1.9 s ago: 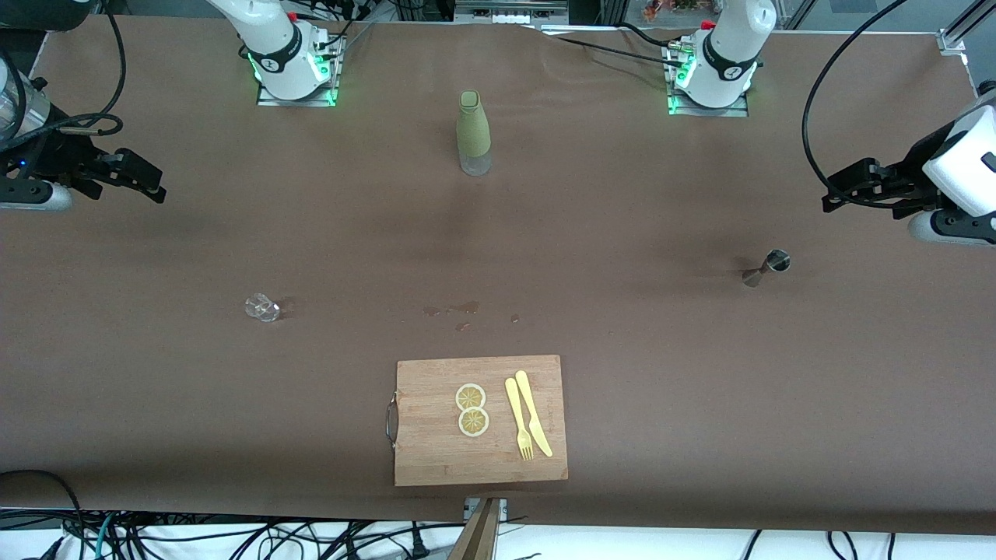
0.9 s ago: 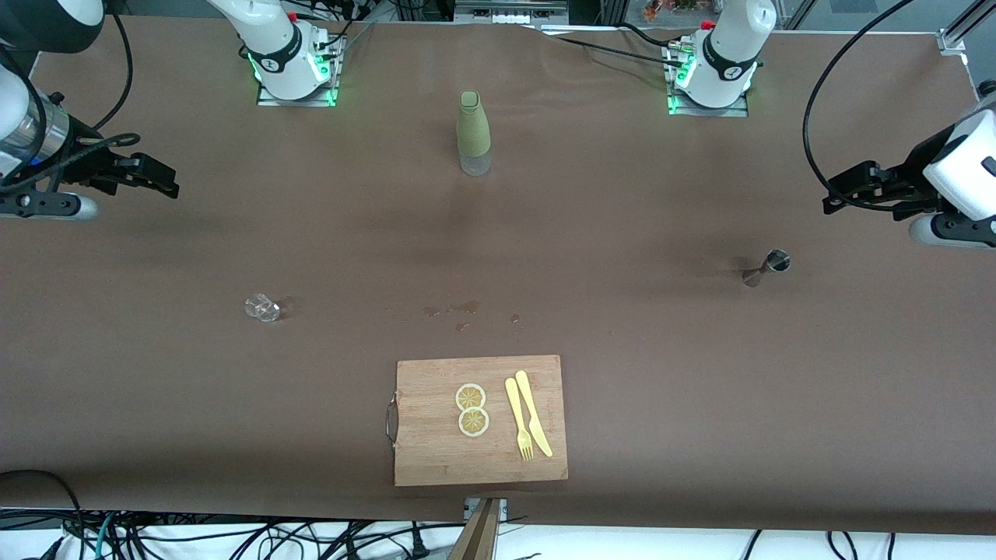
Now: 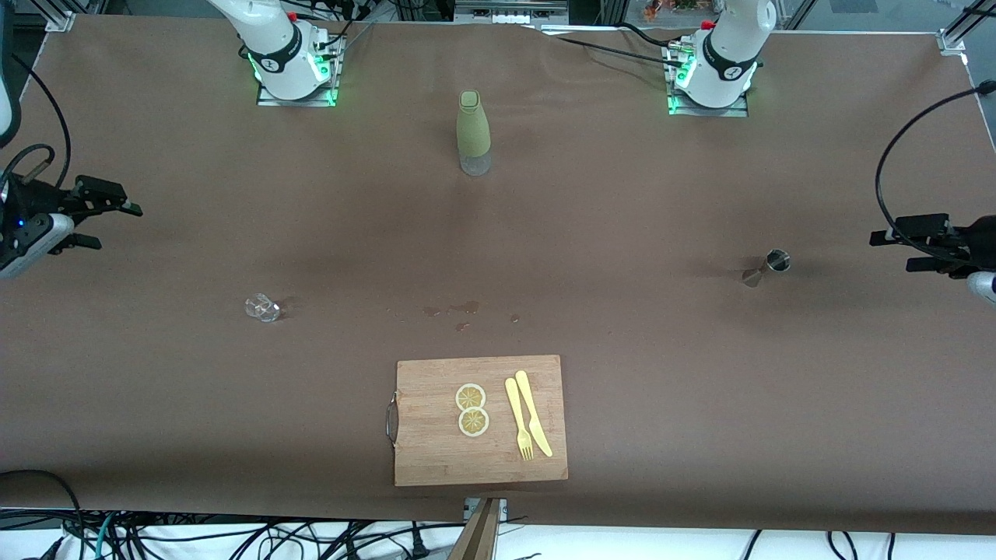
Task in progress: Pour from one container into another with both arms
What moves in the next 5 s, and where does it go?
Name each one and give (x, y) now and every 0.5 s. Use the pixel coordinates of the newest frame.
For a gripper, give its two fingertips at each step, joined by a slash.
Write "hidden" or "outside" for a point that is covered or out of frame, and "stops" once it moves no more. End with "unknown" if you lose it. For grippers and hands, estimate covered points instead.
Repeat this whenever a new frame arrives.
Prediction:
small clear glass: (263, 308) (263, 308) (263, 308) (263, 308) (263, 308) (263, 308) (263, 308) (275, 310) (288, 311) (315, 313) (370, 314)
metal jigger: (766, 268) (766, 268) (766, 268) (766, 268) (766, 268) (766, 268) (766, 268) (766, 268) (766, 269) (754, 272) (716, 283)
robot's left gripper: (873, 239)/(905, 264) (856, 249)/(856, 291) (824, 256)/(820, 299) (796, 257)/(797, 299) (777, 258)/(780, 297) (767, 257)/(769, 296) (761, 256)/(763, 294) (758, 260)/(760, 289) (758, 262)/(759, 286) (756, 269)/(756, 278) (747, 273)/(747, 282)
robot's right gripper: (100, 245)/(138, 214) (157, 292)/(175, 252) (213, 324)/(224, 282) (248, 326)/(256, 285) (263, 326)/(272, 288) (278, 327)/(285, 288) (283, 323)/(287, 302) (286, 317)/(287, 311) (298, 315)/(299, 310) (347, 314)/(346, 308) (391, 313)/(390, 307)

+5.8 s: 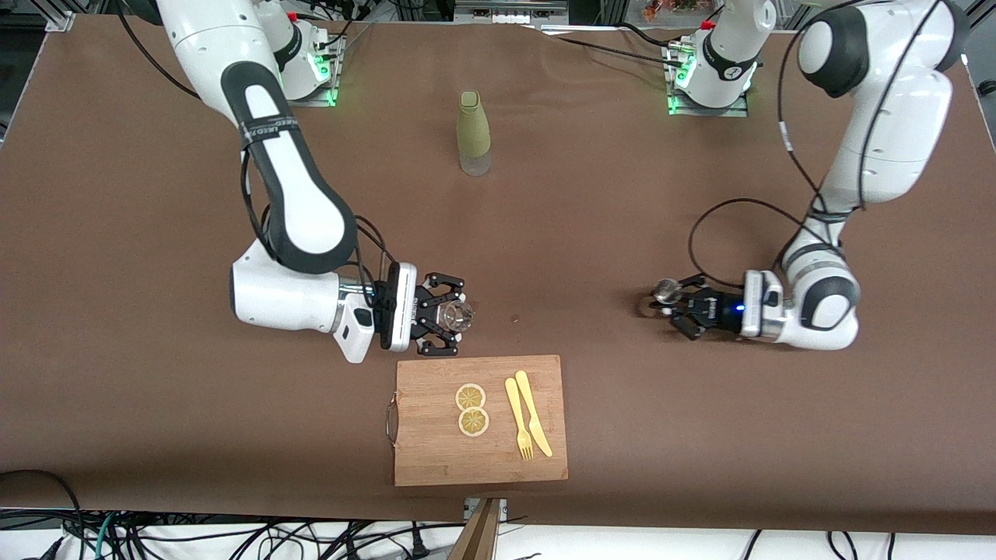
small clear glass: (454, 316) (493, 308) (522, 293) (524, 290) (519, 290) (514, 291) (518, 290) (520, 289) (521, 289) (519, 289) (508, 285)
metal jigger: (658, 299) (577, 305) (539, 301) (530, 300) (528, 300) (528, 300) (528, 300) (528, 300) (528, 300) (528, 300) (539, 306)
robot's left gripper: (652, 295)/(651, 305) (567, 300)/(566, 310) (531, 297)/(530, 307) stops
robot's right gripper: (477, 324)/(477, 317) (508, 320)/(510, 314) (529, 310)/(531, 304) (528, 304)/(530, 298) (520, 308)/(522, 302) (510, 307)/(511, 301) (512, 301)/(513, 296) (511, 302)/(511, 296) (510, 302)/(511, 297) (512, 302)/(513, 296) (519, 300)/(521, 294)

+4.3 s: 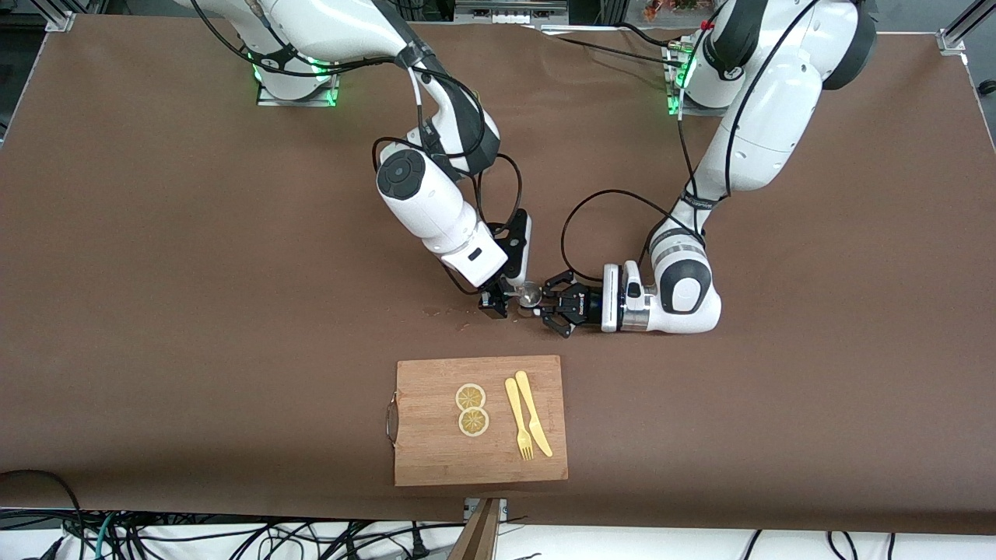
small clear glass: (521, 289) (515, 288) (500, 281) (448, 271) (364, 280) (302, 288) (283, 292) stops
metal jigger: (528, 300) (528, 300) (553, 313) (622, 313) (699, 295) (750, 278) (765, 267) stops
robot's left gripper: (520, 297)/(520, 306) (520, 297)/(520, 306) (542, 310)/(542, 320) (614, 310)/(614, 319) (695, 297)/(695, 306) (749, 275)/(749, 284) (759, 265)/(759, 273) (756, 263)/(756, 272) (755, 266)/(756, 280) (779, 266)/(778, 304) (825, 272)/(824, 314)
robot's right gripper: (510, 302)/(511, 297) (516, 301)/(518, 295) (510, 300)/(511, 294) (461, 288)/(462, 282) (387, 292)/(387, 285) (326, 297)/(326, 291) (301, 297)/(301, 291) (314, 297)/(314, 292) (307, 308)/(309, 281) (272, 305)/(274, 266) (226, 300)/(227, 258)

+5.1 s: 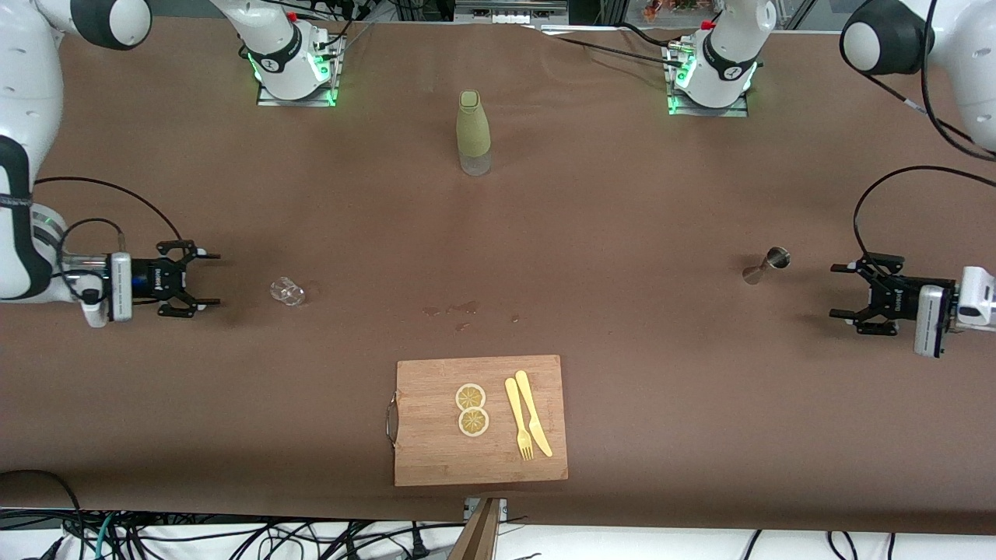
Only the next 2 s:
robot's left gripper: (832, 269)/(831, 311) (844, 242)/(865, 281) (857, 231)/(899, 278) (859, 206)/(928, 218) (825, 179)/(890, 180)
robot's right gripper: (217, 299)/(218, 257) (156, 279)/(167, 243) (102, 239)/(139, 213) (75, 187)/(133, 186) (79, 195)/(138, 199)

